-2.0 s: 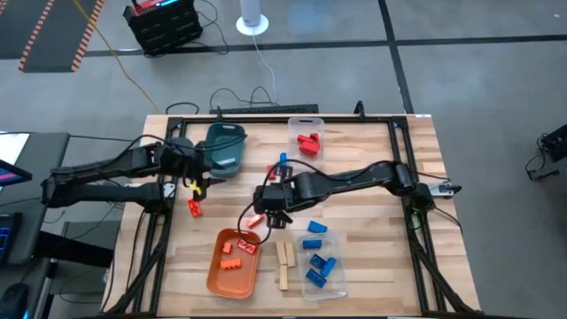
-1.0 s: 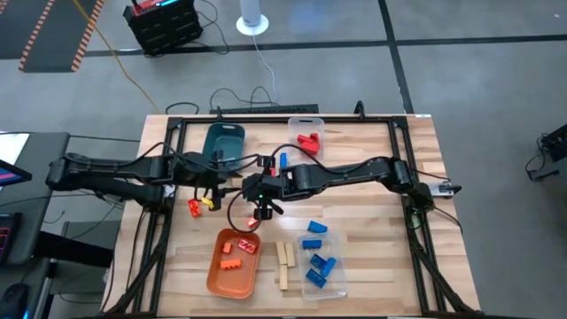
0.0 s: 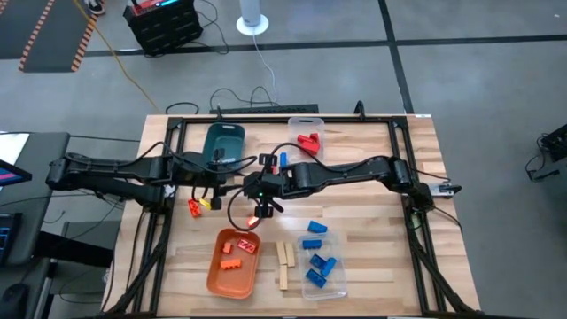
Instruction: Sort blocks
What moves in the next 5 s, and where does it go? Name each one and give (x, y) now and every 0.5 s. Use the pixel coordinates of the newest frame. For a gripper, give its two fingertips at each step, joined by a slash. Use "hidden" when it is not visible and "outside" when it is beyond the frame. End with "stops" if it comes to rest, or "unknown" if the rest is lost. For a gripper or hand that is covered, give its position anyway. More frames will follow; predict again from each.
wooden block: (236, 181) (234, 178) (228, 161) (220, 169) stops
robot's left gripper: (245, 176)/(245, 185) (242, 175)/(242, 181) (227, 160)/(229, 165) (220, 159)/(224, 166) (219, 149)/(224, 159) (199, 192)/(196, 204) (200, 205)/(194, 216) (204, 206)/(198, 217) (209, 209)/(206, 221) (195, 208)/(198, 219) (200, 208)/(201, 219)
robot's right gripper: (251, 186)/(252, 183) (268, 189)/(269, 179) (285, 199)/(287, 188) (280, 203)/(281, 192) (278, 201)/(279, 190) (279, 196)/(280, 185) (285, 194)/(286, 183) (287, 199)/(288, 188) (286, 200)/(287, 189) stops

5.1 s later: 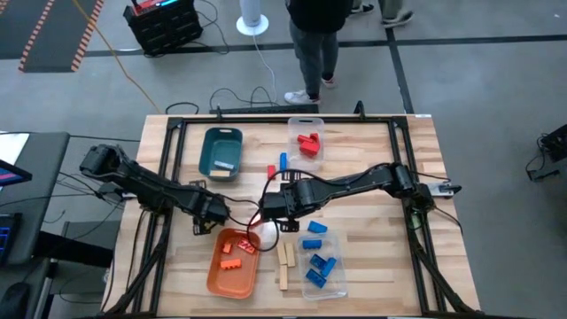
robot's left gripper: (204, 204)/(205, 215) (217, 195)/(218, 207) (223, 192)/(221, 203) (228, 193)/(221, 202) (226, 197)/(215, 202) (227, 203)/(213, 204) (231, 205)/(217, 206) (230, 208)/(217, 209) (225, 207)/(219, 208) (234, 201)/(228, 204) (234, 204)/(229, 211)

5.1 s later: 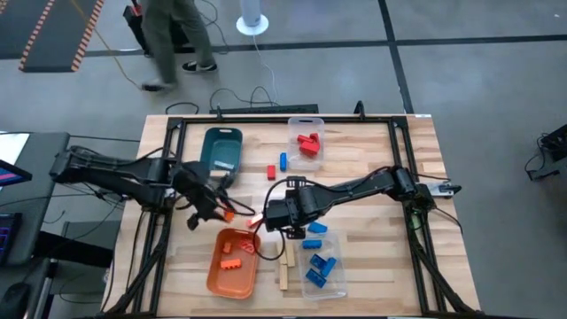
orange toy brick: (228, 214) (228, 245) (237, 257) (241, 261) stops
orange toy brick: (256, 221) (256, 221) (256, 221) (256, 221) (256, 221) (256, 221) (256, 221) (256, 218) (257, 207) (259, 196) (256, 220)
robot's left gripper: (236, 214)/(230, 220) (236, 247)/(230, 254) (242, 246)/(233, 257) (236, 220)/(230, 234) (229, 201)/(226, 216) (227, 199)/(226, 213) (227, 198)/(225, 212) (227, 198)/(225, 212) (227, 196)/(226, 211) (227, 194)/(227, 208) (227, 188)/(228, 202)
robot's right gripper: (291, 207)/(291, 196) (303, 205)/(303, 195) (302, 208)/(302, 198) (269, 219)/(267, 208) (259, 226)/(256, 215) (256, 225)/(253, 214) (259, 222)/(256, 211) (260, 225)/(258, 216) (262, 217)/(261, 216) (265, 199)/(265, 197) (264, 225)/(264, 223)

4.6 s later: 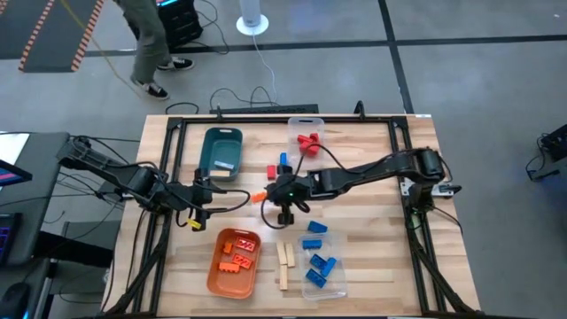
orange toy brick: (260, 197) (256, 226) (249, 248) (243, 249) (245, 242) stops
robot's left gripper: (227, 194)/(227, 208) (227, 188)/(228, 202) (228, 188)/(229, 202) (227, 188)/(228, 202) (227, 188)/(228, 202) (227, 188)/(228, 202) (227, 188)/(227, 202) (219, 176)/(221, 190) stops
robot's right gripper: (267, 199)/(267, 197) (263, 231)/(263, 229) (252, 252)/(251, 250) (252, 257)/(250, 249) (266, 252)/(265, 239) (277, 251)/(280, 240) (276, 252)/(275, 240) (281, 252)/(280, 240) (284, 226)/(284, 215) (287, 209)/(287, 197) (290, 217)/(281, 210)

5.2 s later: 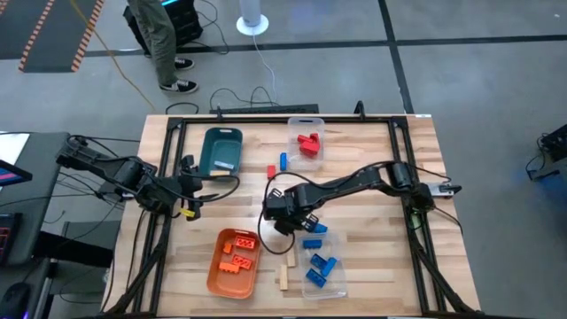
robot's left gripper: (217, 179)/(219, 193) (217, 181)/(218, 195) (216, 181)/(218, 195) (216, 181)/(218, 195) (216, 180)/(218, 195) (227, 188)/(226, 202) (243, 197)/(239, 209) (239, 194)/(237, 208) (232, 184)/(232, 198) (226, 180)/(227, 195) (225, 180)/(225, 195)
robot's right gripper: (291, 216)/(283, 209) (294, 212)/(288, 208) (299, 213)/(291, 208) (296, 212)/(294, 210) (294, 203)/(293, 203) (280, 193)/(280, 192) (271, 207)/(271, 207) (268, 219)/(268, 213) (272, 236)/(273, 225) (267, 236)/(268, 225) (264, 237)/(267, 227)

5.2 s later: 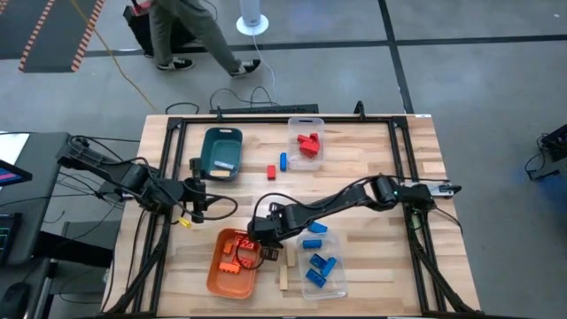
wooden block: hidden hidden hidden hidden hidden (249, 196) (245, 195) (242, 194) (241, 194) (238, 188) (230, 173)
robot's left gripper: (225, 180)/(225, 195) (225, 181)/(225, 195) (225, 181)/(225, 195) (225, 184)/(225, 199) (234, 189)/(234, 203) (239, 189)/(240, 203) (239, 188)/(240, 203) (239, 188)/(240, 203) (240, 193)/(240, 199) (236, 175)/(237, 181) (233, 163)/(235, 169)
robot's right gripper: (264, 239)/(267, 229) (267, 238)/(269, 229) (270, 232)/(270, 229) (275, 217)/(276, 215) (274, 204)/(274, 201) (260, 201)/(260, 198) (256, 201)/(257, 198) (250, 201)/(251, 198) (251, 201)/(251, 196) (273, 200)/(275, 188) (299, 189)/(301, 180)

